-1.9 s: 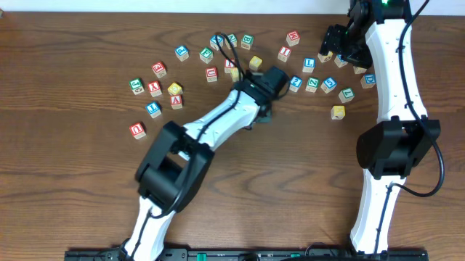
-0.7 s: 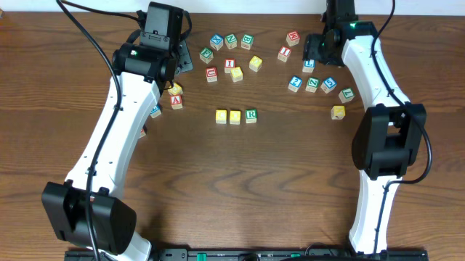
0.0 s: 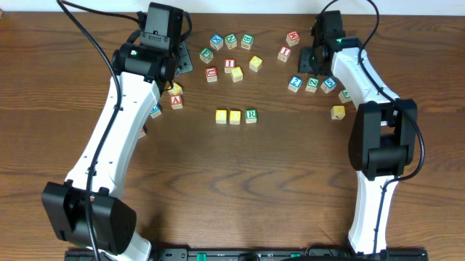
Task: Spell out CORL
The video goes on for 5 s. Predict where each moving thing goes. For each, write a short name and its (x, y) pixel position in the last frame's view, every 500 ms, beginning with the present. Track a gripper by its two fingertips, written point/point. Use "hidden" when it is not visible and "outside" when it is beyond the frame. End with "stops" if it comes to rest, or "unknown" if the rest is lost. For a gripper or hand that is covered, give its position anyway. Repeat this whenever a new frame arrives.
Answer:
blue L block: hidden hidden hidden hidden hidden hidden hidden hidden hidden (278, 95) (271, 113)
robot's right gripper: (302, 64)/(318, 66) (301, 61)/(317, 63) (303, 65)/(316, 66) (305, 65)/(316, 67) (305, 65)/(315, 66) (305, 60)/(316, 61) (307, 62)/(314, 63) (307, 64)/(314, 64) (306, 57)/(312, 57) (272, 91)/(279, 90) (270, 114)/(277, 113)

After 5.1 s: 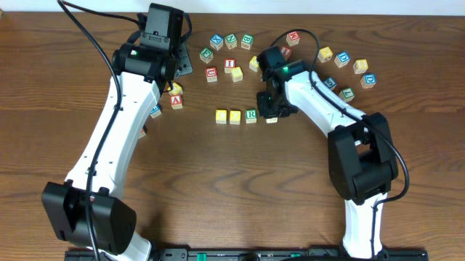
robot's right gripper: (269, 114)/(275, 114) (264, 111)/(271, 112) (265, 114)/(271, 114) (262, 113)/(273, 113) (261, 115)/(275, 115) (263, 114)/(272, 115) (260, 115)/(275, 114) (262, 114)/(272, 114) (262, 114)/(272, 115) (261, 108)/(270, 110) (278, 102)/(279, 102)

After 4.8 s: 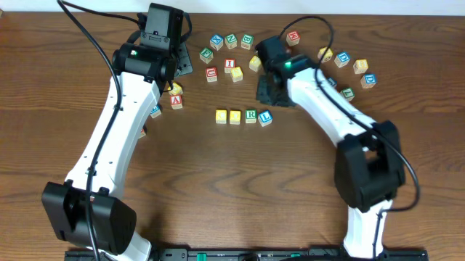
robot's left gripper: (161, 61)/(177, 58) (161, 61)/(177, 57) (161, 61)/(177, 57) (161, 61)/(177, 57) (161, 61)/(177, 57) (179, 69)/(183, 68) (194, 95)/(195, 95) (202, 106)/(203, 106) (204, 106)/(205, 105) (205, 107)/(206, 107) (205, 112)/(206, 112)
robot's right gripper: (267, 97)/(276, 99) (277, 116)/(277, 116) (271, 129)/(271, 129) (263, 125)/(264, 125) (262, 125)/(262, 125) (280, 106)/(280, 106) (279, 117)/(279, 117) (277, 115)/(277, 115) (278, 113)/(278, 113) (282, 112)/(282, 112) (282, 113)/(282, 113)

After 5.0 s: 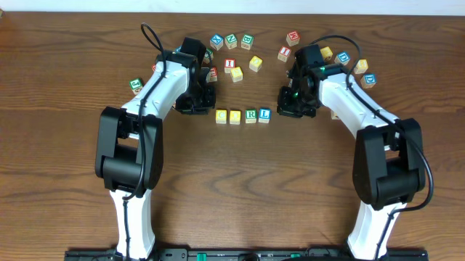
robot's left gripper: (205, 112)/(206, 112) (206, 110)/(207, 110) (211, 110)/(212, 110) (211, 110)/(212, 110) (210, 115)/(211, 115) (216, 117)/(217, 117) (217, 116)/(218, 116) (217, 115)/(218, 115) (221, 114)/(222, 114) stops
robot's right gripper: (282, 113)/(282, 113) (274, 115)/(274, 115) (272, 113)/(272, 113) (268, 114)/(268, 114) (268, 114)/(268, 114) (268, 114)/(268, 114) (267, 115)/(267, 115) (263, 117)/(263, 117) (265, 115)/(265, 115) stops

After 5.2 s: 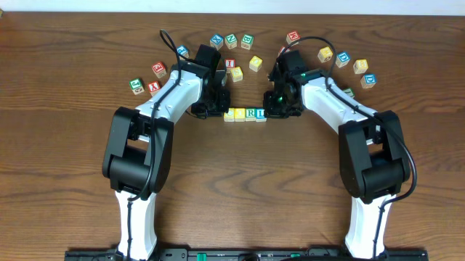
robot's left gripper: (222, 113)/(223, 113) (221, 112)/(222, 112) (215, 112)/(216, 112) (187, 68)/(189, 68) (170, 62)/(172, 62) (170, 62)/(172, 62) (170, 62)/(172, 62) (170, 62)/(172, 62) (170, 62)/(172, 62) (163, 52)/(164, 52) (141, 60)/(181, 56)
robot's right gripper: (268, 114)/(268, 114) (267, 112)/(267, 112) (271, 111)/(271, 111) (271, 94)/(271, 94) (258, 129)/(258, 129) (261, 125)/(261, 125) (261, 123)/(261, 123) (261, 122)/(261, 122) (261, 123)/(261, 123) (277, 88)/(280, 88) (330, 87)/(374, 93)

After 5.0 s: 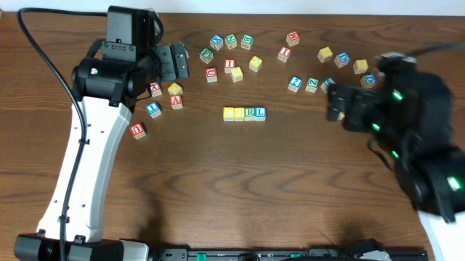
robot's left gripper: (141, 60)/(181, 56) (141, 60)/(181, 56) (141, 60)/(181, 56) (141, 60)/(181, 56) (141, 60)/(181, 56) (141, 60)/(181, 56) (141, 60)/(181, 56) (141, 65)/(181, 61) (85, 80)/(129, 68) (81, 131)/(122, 119) (101, 152)/(141, 147)
robot's right gripper: (330, 87)/(374, 93) (349, 111)/(396, 118) (359, 98)/(407, 109) (360, 104)/(406, 108) (343, 143)/(383, 144) (338, 147)/(376, 148) stops

